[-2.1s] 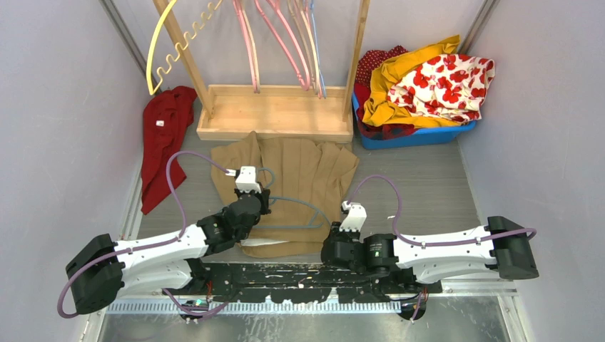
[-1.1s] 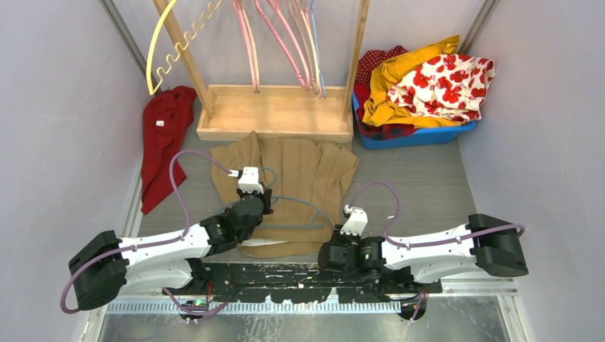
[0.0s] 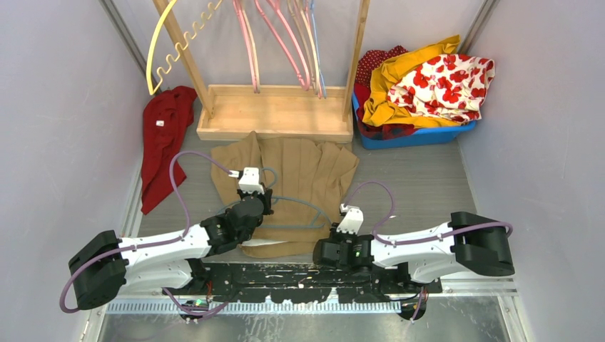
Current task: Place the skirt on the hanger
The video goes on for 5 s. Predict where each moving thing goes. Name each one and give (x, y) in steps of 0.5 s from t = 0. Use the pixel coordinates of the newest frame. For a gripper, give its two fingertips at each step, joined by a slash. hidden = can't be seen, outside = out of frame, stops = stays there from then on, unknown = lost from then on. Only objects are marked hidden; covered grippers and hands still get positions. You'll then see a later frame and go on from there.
robot's right gripper: (329, 241)/(333, 242) (329, 238)/(329, 238) (330, 231)/(330, 231) (333, 222)/(333, 222) (332, 223)/(332, 223) (334, 228)/(334, 228) (334, 222)/(334, 222) (325, 226)/(325, 226) (322, 225)/(322, 225) stops

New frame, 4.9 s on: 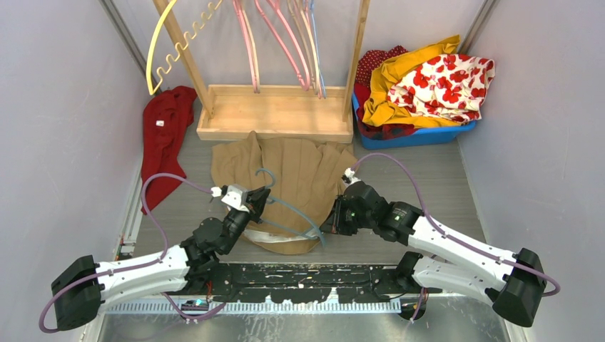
blue-grey hanger: (268, 211) (269, 208) (270, 206) (270, 202) (270, 199) stops
robot's left gripper: (267, 186)/(267, 187) (269, 184)/(270, 184) (271, 183)/(272, 183) (272, 177)/(273, 178) (273, 174)/(274, 175) (267, 170)/(268, 171) (267, 170)/(268, 171) (266, 170)/(268, 170) (265, 170)/(267, 171) (266, 172)/(268, 172) (269, 174)/(271, 175)
robot's right gripper: (321, 230)/(321, 230) (320, 232)/(320, 232) (317, 232)/(317, 232) (314, 235)/(315, 235) (308, 230)/(308, 230) (311, 233)/(311, 233) (309, 232)/(309, 232) (312, 229)/(312, 229) stops

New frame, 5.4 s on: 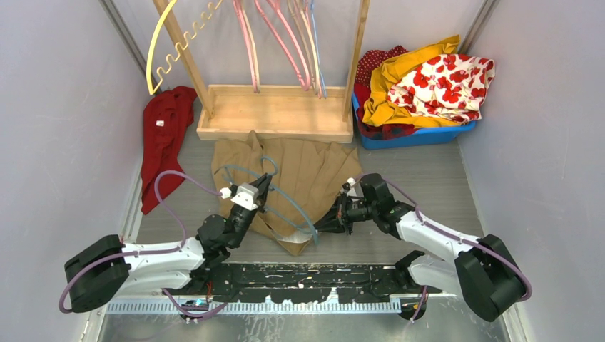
robot's right gripper: (313, 229)/(313, 229) (313, 229)/(313, 230) (313, 229)/(313, 229) (313, 228)/(313, 228) (311, 230)/(311, 230) (310, 232)/(310, 232) (308, 230)/(308, 230) (308, 234)/(308, 234) (306, 233)/(306, 233) (302, 231)/(303, 231) (301, 236)/(301, 236)

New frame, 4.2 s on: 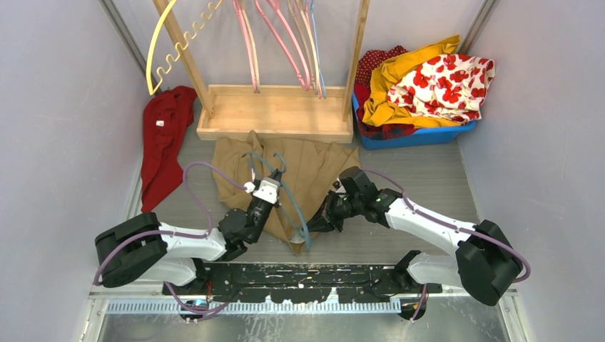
robot's right gripper: (303, 230)/(303, 230) (302, 234)/(302, 234) (299, 237)/(299, 237) (300, 232)/(300, 232) (303, 232)/(303, 232) (299, 228)/(299, 228) (299, 228)/(299, 228) (298, 228)/(298, 228) (299, 227)/(300, 229) (299, 223)/(304, 230) (301, 214)/(312, 230)

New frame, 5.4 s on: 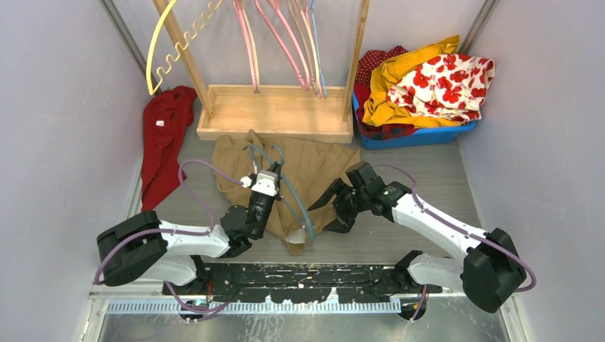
brown pleated skirt: (285, 187) (285, 186) (285, 186) (285, 186) (286, 185) (286, 183) (287, 181) (310, 180) (333, 193) (345, 208) (347, 212)
blue-grey hanger: (281, 186) (279, 185) (278, 185) (280, 185) (287, 180) (294, 173) (298, 170) (315, 153) (336, 151) (350, 166) (362, 172)
robot's left gripper: (278, 161)/(279, 161) (274, 159)/(275, 160) (272, 162)/(273, 163) (277, 162)/(279, 163) (283, 157)/(284, 157) (291, 152)/(293, 153) (297, 146)/(298, 146) (286, 130)/(297, 135) (238, 125)/(264, 133) (227, 134)/(253, 141) (225, 138)/(250, 145)
robot's right gripper: (309, 210)/(323, 228) (320, 209)/(336, 223) (332, 202)/(350, 209) (317, 204)/(339, 200) (306, 192)/(330, 184) (301, 184)/(323, 175) (308, 182)/(311, 180) (323, 164)/(326, 163) (350, 155)/(353, 154) (356, 178)/(359, 176) (372, 185)/(376, 184)

